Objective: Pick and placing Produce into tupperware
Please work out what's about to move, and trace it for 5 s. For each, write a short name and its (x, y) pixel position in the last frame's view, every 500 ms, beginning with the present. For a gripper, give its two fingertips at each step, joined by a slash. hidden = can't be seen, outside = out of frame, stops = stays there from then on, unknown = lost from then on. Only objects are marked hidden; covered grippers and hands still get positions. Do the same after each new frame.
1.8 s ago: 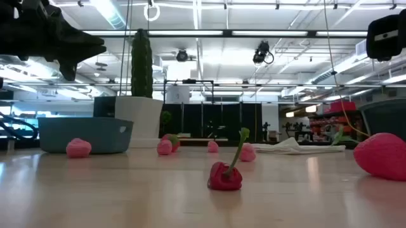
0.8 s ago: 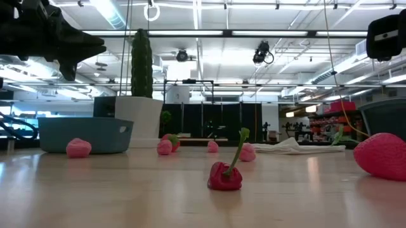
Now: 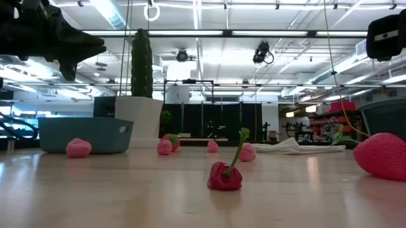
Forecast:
robot's left gripper: (105, 48)/(103, 42) (105, 48)/(103, 42) (105, 48)/(103, 42) (105, 48)/(103, 41) (105, 48)/(103, 41) (105, 48)/(103, 42) (105, 48)/(104, 43) (105, 48)/(103, 42) (100, 9)/(97, 2) outside (131, 32)/(131, 27)
robot's right gripper: outside outside outside outside outside outside outside outside outside (279, 46)/(276, 49) (268, 80)/(267, 81)

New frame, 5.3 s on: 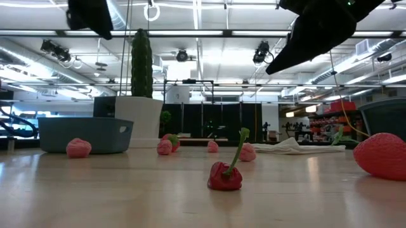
red strawberry with green leaves: (170, 143) (170, 143) (170, 143) (170, 143) (170, 143) (169, 143) (170, 143) (170, 143) (170, 143) (170, 143) (156, 126)
robot's left gripper: (109, 38)/(110, 29) (100, 67)/(102, 62) (100, 76)/(104, 73) (35, 74)/(38, 77) (34, 70)/(37, 73) stops
robot's right gripper: (267, 71)/(266, 72) (246, 71)/(244, 72) (209, 99)/(209, 100) (176, 112)/(178, 113) (175, 126)/(179, 123) (176, 140)/(179, 136) (176, 139)/(179, 136) (179, 138)/(179, 137) (179, 138)/(179, 137) (177, 139)/(180, 136) (175, 136)/(177, 134)

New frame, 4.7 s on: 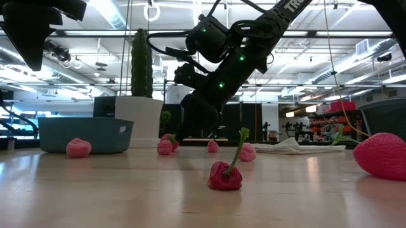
red strawberry with green leaves: (169, 143) (147, 114) (124, 85) (113, 68) (114, 70) (108, 92) hidden hidden hidden hidden hidden
robot's left gripper: (33, 70)/(36, 72) (33, 70)/(36, 72) (37, 69)/(41, 72) (37, 69)/(41, 72) (37, 70)/(42, 72) (38, 69)/(42, 71) (39, 65)/(42, 66) (39, 65)/(42, 66) (1, 64)/(5, 65) outside outside
robot's right gripper: (177, 138)/(179, 135) (176, 135)/(177, 134) (142, 85)/(142, 85) (121, 51)/(121, 51) (128, 58)/(128, 58) (110, 77)/(110, 77) (113, 111)/(113, 111) (112, 116)/(115, 116) (151, 86)/(153, 89) (220, 55)/(219, 59) (234, 42)/(235, 44)

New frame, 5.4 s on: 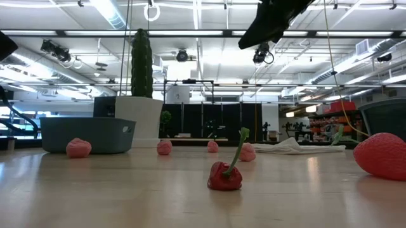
small red pepper: hidden hidden hidden hidden (100, 91) (108, 101) (102, 109) hidden hidden hidden hidden
robot's left gripper: outside outside outside (0, 69)/(0, 70) (91, 102)/(91, 102) (85, 97)/(85, 97) (95, 108)/(95, 108) (85, 120)/(88, 117) (112, 87)/(115, 73) (63, 127)/(69, 116) (54, 151)/(62, 145)
robot's right gripper: (238, 45)/(239, 47) (239, 45)/(239, 48) (239, 45)/(239, 48) (239, 45)/(239, 48) (241, 48)/(241, 50) (254, 61)/(254, 63) (256, 66)/(256, 68) (254, 64)/(254, 66) stops

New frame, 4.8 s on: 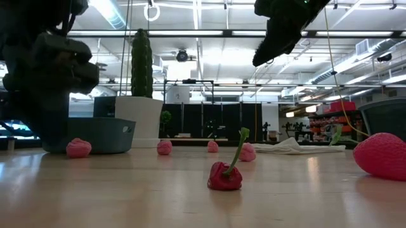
blue plastic container: (88, 135) (91, 135) (94, 135) (96, 135) (100, 135) (113, 136) stops
pink berry: (79, 148) (82, 148) (84, 148) (84, 148) (86, 148) (92, 137) (97, 93) (95, 98) hidden hidden hidden
robot's left gripper: (55, 146)/(63, 138) (65, 149)/(73, 143) (73, 146)/(80, 139) (81, 145)/(89, 138) (84, 150)/(92, 144) (92, 144)/(94, 142) (98, 80)/(99, 80) (107, 107)/(107, 107) (110, 122)/(114, 123) (140, 87)/(144, 85) (173, 9)/(175, 5)
robot's right gripper: (253, 63)/(253, 65) (253, 63)/(253, 65) (253, 63)/(253, 65) (253, 63)/(253, 65) (253, 63)/(253, 65) (253, 63)/(253, 65) (253, 63)/(253, 65) (253, 63)/(253, 65) (253, 63)/(253, 65) (252, 75)/(251, 76) (241, 76)/(237, 81)

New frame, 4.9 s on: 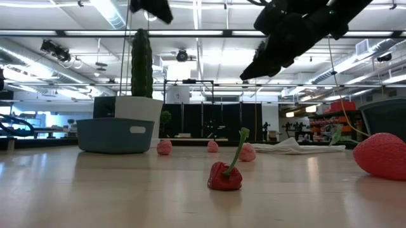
blue plastic container: (115, 136) (115, 136) (115, 136) (115, 136) (115, 136) (115, 136) (115, 136) (115, 136) (119, 136) (136, 136) (137, 136)
pink berry: (213, 147) (213, 147) (213, 147) (212, 147) (212, 147) (181, 113) (151, 76) (118, 91) hidden hidden hidden
pink berry: (164, 148) (164, 148) (164, 148) (164, 148) (164, 148) (164, 148) (164, 148) (164, 148) (171, 148) (202, 149) (214, 149)
robot's left gripper: (170, 23)/(173, 20) outside outside outside outside outside outside outside outside outside outside
robot's right gripper: (243, 73)/(240, 77) (214, 122)/(216, 121) (209, 138)/(211, 137) (211, 152)/(213, 149) (209, 152)/(211, 150) (193, 139)/(194, 138) (145, 73)/(147, 74) (108, 100)/(111, 101) (121, 111)/(126, 110) (158, 114)/(159, 113) (225, 54)/(222, 57)

